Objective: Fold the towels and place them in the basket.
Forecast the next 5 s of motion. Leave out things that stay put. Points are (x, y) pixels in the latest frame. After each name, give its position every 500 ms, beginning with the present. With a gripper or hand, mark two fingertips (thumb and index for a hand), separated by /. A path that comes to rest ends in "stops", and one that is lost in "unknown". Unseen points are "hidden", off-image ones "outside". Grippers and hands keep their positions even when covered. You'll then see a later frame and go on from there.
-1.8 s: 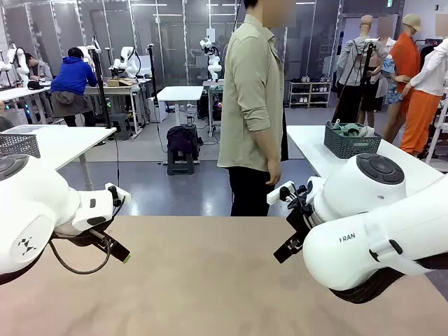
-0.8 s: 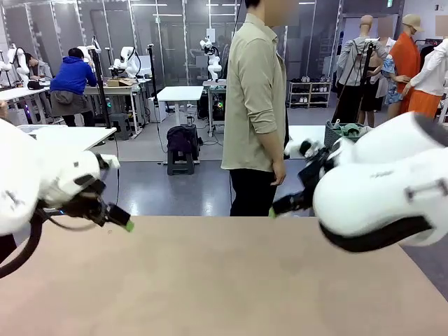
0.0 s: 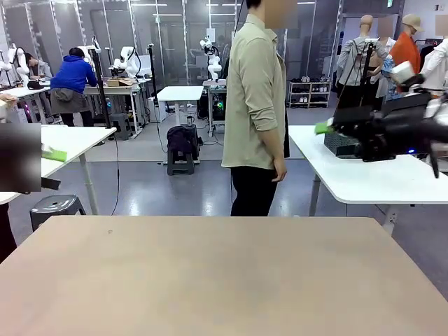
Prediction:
dark perforated basket: (352, 141) (352, 141) (352, 141) (352, 141) (352, 141) (352, 141) (351, 138) (348, 127) (344, 115) (343, 106) (346, 101)
green towel: hidden hidden (349, 133) (349, 133) (349, 133) (349, 133) (349, 131) (345, 120) (342, 109) (339, 107) (336, 117)
pale gray towel: hidden hidden (365, 134) (365, 134) (365, 134) (365, 134) (364, 131) (358, 117) (352, 103) (344, 101) (332, 114)
hand on the left: (284, 177)/(277, 181) (281, 174)/(273, 178) (288, 163)/(280, 168) (318, 148)/(313, 155) (335, 143)/(332, 150) (352, 139)/(352, 146) (364, 133)/(366, 141) (359, 121)/(360, 130) (354, 109)/(354, 119) (352, 100)/(351, 110) (353, 96)/(354, 104)
robot's left gripper: (62, 156)/(58, 181) (12, 143)/(23, 175) (14, 146)/(24, 178) (7, 146)/(18, 180) outside outside outside stops
robot's right gripper: (337, 150)/(320, 127) (364, 152)/(360, 117) (365, 152)/(361, 116) (377, 157)/(376, 118) (426, 156)/(433, 109) outside outside outside stops

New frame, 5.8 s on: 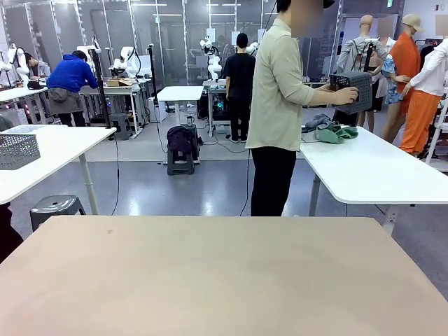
dark perforated basket: (351, 92) (338, 115) (348, 141) (380, 161) (408, 167) (413, 169) stops
hand on the left: (355, 88)/(358, 94) (337, 107)/(343, 114) (305, 140)/(307, 147) (266, 172)/(263, 177) (254, 180)/(250, 185) (274, 178)/(269, 183) (285, 181)/(279, 187) (298, 186)/(290, 193) (311, 166)/(303, 174) (321, 136)/(317, 143) (327, 115)/(325, 122)
hand on the right: (331, 85)/(335, 87) (340, 99)/(339, 103) (345, 123)/(348, 124) (362, 142)/(372, 140) (387, 146)/(400, 144) (385, 143)/(390, 147) (347, 147)/(345, 153) (321, 144)/(323, 149) (310, 132)/(313, 137) (313, 122)/(316, 126) (320, 103)/(324, 106)

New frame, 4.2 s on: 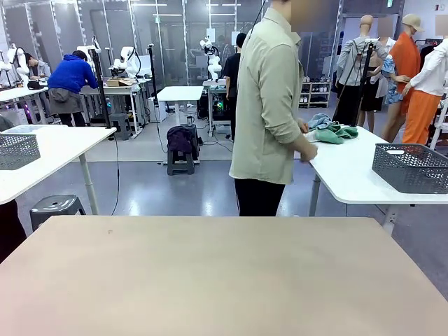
light blue towel: (318, 123) (318, 123) (320, 106) (310, 93) (302, 105) (270, 119) (249, 151) (235, 163) (217, 181) (206, 227) (204, 276)
hand on the left: (316, 151)/(310, 160) (324, 126)/(322, 132) (328, 110)/(325, 117) (326, 93)/(327, 98) (311, 91)/(315, 96) (268, 92)/(274, 99) (232, 135)/(230, 141) (198, 134)/(199, 142) (163, 125)/(163, 134) (156, 164)/(154, 174) (169, 225)/(167, 235)
hand on the right: (306, 127)/(308, 132) (318, 119)/(321, 122) (320, 88)/(323, 91) (318, 67)/(322, 66) (313, 69)/(313, 72) (287, 78)/(284, 84) (266, 104)/(261, 108) (270, 124)/(264, 130) (273, 127)/(267, 134) (266, 167)/(263, 176) (261, 227)/(262, 239)

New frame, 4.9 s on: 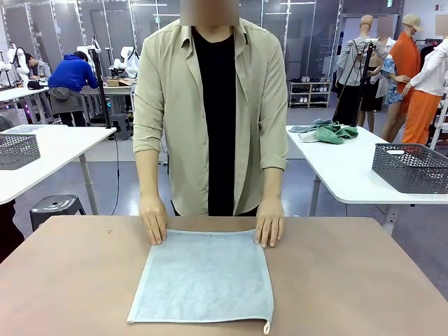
green towel: (333, 134) (333, 134) (333, 134) (333, 134) (333, 134) (333, 134) (333, 134) (338, 121) (325, 121) (297, 140) hidden
hand on the left: (166, 228)/(165, 239) (180, 212)/(179, 220) (193, 209)/(190, 216) (204, 215)/(199, 222) (234, 212)/(227, 218) (278, 187)/(270, 193) (285, 179)/(276, 185) (300, 159)/(294, 166) (324, 132)/(321, 139) outside outside
hand on the right: (256, 230)/(257, 243) (279, 213)/(285, 223) (286, 196)/(292, 205) (282, 180)/(286, 188) (282, 159)/(287, 166) (292, 136)/(298, 139) (310, 128)/(316, 128) (327, 106)/(333, 104) (337, 85)/(343, 82) outside outside
robot's left gripper: outside outside outside outside outside outside outside outside outside/(18, 220) (56, 280)/(89, 226) (73, 299)/(101, 251)
robot's right gripper: outside outside outside outside (437, 169)/(420, 125) (395, 210)/(387, 205) (377, 248)/(383, 267) (377, 248)/(383, 267) (356, 237)/(361, 259) (292, 218)/(294, 250) (288, 260)/(298, 298)

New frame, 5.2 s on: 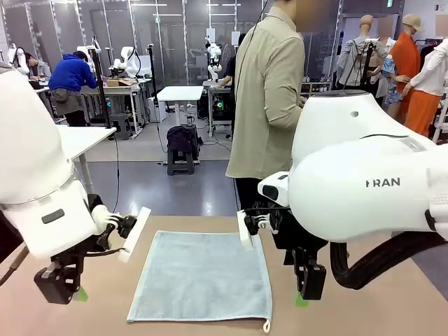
green towel: hidden hidden hidden hidden hidden (331, 152) (331, 152) (331, 153) (330, 148) (329, 141) (332, 148)
hand on the left: outside outside outside outside outside (360, 155)/(356, 163) (361, 158)/(356, 165) (360, 159)/(357, 165) (330, 165)/(326, 170) (292, 172)/(286, 177) (278, 181)/(271, 186)
hand on the right: (303, 102)/(307, 100) (322, 92)/(328, 90) outside outside outside outside (313, 140)/(318, 142) (311, 141)/(316, 143) (315, 133)/(322, 133) (320, 123)/(330, 122) (332, 139)/(340, 137)
robot's left gripper: (81, 295)/(105, 248) (85, 293)/(108, 247) (87, 294)/(110, 248) (105, 300)/(124, 258) (120, 315)/(133, 276) (126, 318)/(137, 281) (126, 322)/(137, 285) (129, 326)/(140, 290) (132, 328)/(142, 293) (129, 330)/(140, 294) (129, 331)/(139, 296)
robot's right gripper: (290, 267)/(300, 305) (290, 269)/(300, 308) (289, 269)/(300, 308) (281, 281)/(289, 320) (267, 291)/(273, 329) (265, 301)/outside (266, 304)/outside (266, 311)/outside stops

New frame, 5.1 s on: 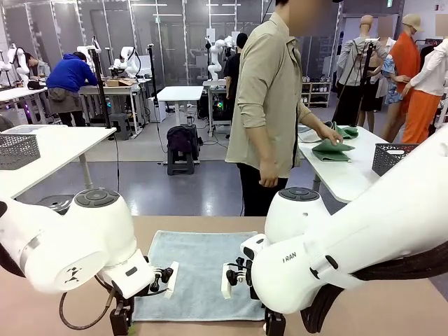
green towel: (333, 150) (333, 154) (333, 154) (333, 154) (333, 154) (332, 155) (332, 158) (346, 169) (356, 177) (359, 178) (360, 178)
hand on the left: (276, 183)/(269, 187) (278, 186)/(271, 190) (287, 180)/(281, 184) (325, 163)/(320, 169) (342, 156)/(339, 162) (343, 155)/(339, 161) (345, 155)/(339, 160) (359, 166)/(354, 172) (372, 178)/(365, 184) (366, 181)/(360, 188) (358, 179)/(354, 186)
hand on the right: (335, 144)/(342, 141) (333, 155)/(341, 152) (328, 151)/(336, 150) outside outside outside outside outside outside outside outside
robot's left gripper: (129, 331)/(139, 296) (125, 334)/(137, 298) (123, 330)/(135, 295) outside/(131, 301) (121, 335)/(134, 300) (126, 332)/(137, 301) (128, 330)/(138, 302) (130, 328)/(138, 306) (134, 320)/(137, 312) (135, 316)/(136, 314) (135, 316)/(136, 314)
robot's right gripper: (266, 312)/outside (265, 312)/outside (265, 311)/outside (265, 311)/outside (264, 314)/outside (264, 311)/(266, 334) (264, 311)/(265, 331) (264, 314)/(265, 327) (264, 314)/(264, 324) (263, 317)/(264, 319) (263, 316)/(263, 319)

